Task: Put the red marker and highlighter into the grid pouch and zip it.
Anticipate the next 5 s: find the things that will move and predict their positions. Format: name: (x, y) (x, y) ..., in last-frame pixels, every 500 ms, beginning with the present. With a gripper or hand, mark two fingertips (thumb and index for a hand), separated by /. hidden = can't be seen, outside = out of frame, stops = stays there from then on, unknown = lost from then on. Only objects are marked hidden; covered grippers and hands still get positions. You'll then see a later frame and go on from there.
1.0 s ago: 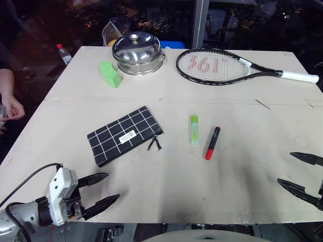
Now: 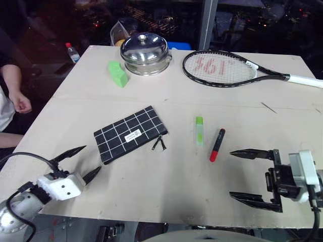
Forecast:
black grid pouch: (131, 135) (139, 131) (163, 127) (173, 128) (173, 128) (176, 126) (182, 122) (194, 117) (198, 115) (189, 118) (183, 119)
left gripper: (86, 146)/(101, 166) (124, 132)/(127, 144) (153, 134)/(153, 137) (163, 137)/(163, 139) (163, 136)/(163, 139) (166, 133)/(166, 136) (170, 128)/(170, 131) (181, 121)/(181, 124) (185, 118)/(186, 121) (174, 123)/(174, 125) (173, 123)/(173, 125)
right gripper: (230, 153)/(230, 193) (231, 150)/(228, 189) (221, 127)/(205, 147) (206, 128)/(191, 135) (198, 128)/(196, 130) (196, 130)/(195, 132) (189, 132)/(188, 134) (181, 127)/(180, 129) (187, 123)/(186, 126) (195, 120)/(193, 123) (182, 121)/(182, 125)
human hand: (18, 110)/(21, 112) (28, 111)/(31, 113) (20, 117)/(23, 119) (19, 116)/(21, 118) (14, 117)/(17, 120) (12, 118)/(15, 121) (11, 118)/(14, 121) (12, 117)/(16, 120) (9, 118)/(14, 121) (3, 117)/(8, 121) (4, 115)/(7, 120)

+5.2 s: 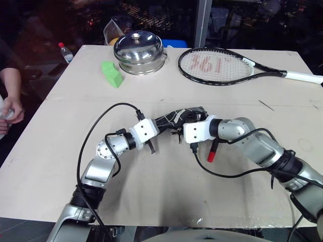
black grid pouch: (181, 119) (174, 116) (167, 112) (163, 110) (168, 113) (177, 118) (168, 114) (164, 115) (171, 117) (180, 119) (187, 117)
green highlighter: (196, 131) (195, 131) (195, 131) (198, 123) (193, 115) hidden hidden hidden hidden hidden hidden
left gripper: (172, 123)/(173, 125) (165, 120)/(166, 123) (157, 118)/(157, 121) (152, 117)/(153, 120) (157, 120)/(158, 123) (168, 124)/(168, 126) (157, 122)/(157, 124) (152, 124)/(153, 127) (160, 124)/(161, 127) (171, 123)/(171, 126) (175, 121)/(175, 124)
right gripper: (178, 122)/(178, 126) (183, 120)/(181, 129) (191, 125)/(186, 129) (198, 121)/(195, 123) (191, 113)/(190, 117) (175, 114)/(176, 126) (204, 120)/(213, 143) (210, 138)/(216, 145) (194, 134)/(197, 137) (175, 123)/(175, 127) (168, 122)/(168, 126)
human hand: (5, 114)/(7, 120) (1, 114)/(3, 121) (0, 114)/(1, 122) (0, 114)/(0, 123) outside (0, 112)/(0, 121) (0, 117)/(0, 124) outside outside (0, 114)/(0, 124) (0, 113)/(0, 122)

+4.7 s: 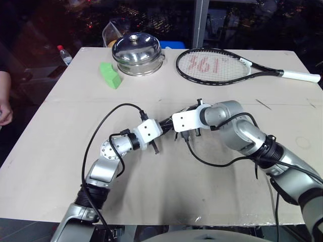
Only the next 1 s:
black grid pouch: (185, 117) (189, 116) (193, 115)

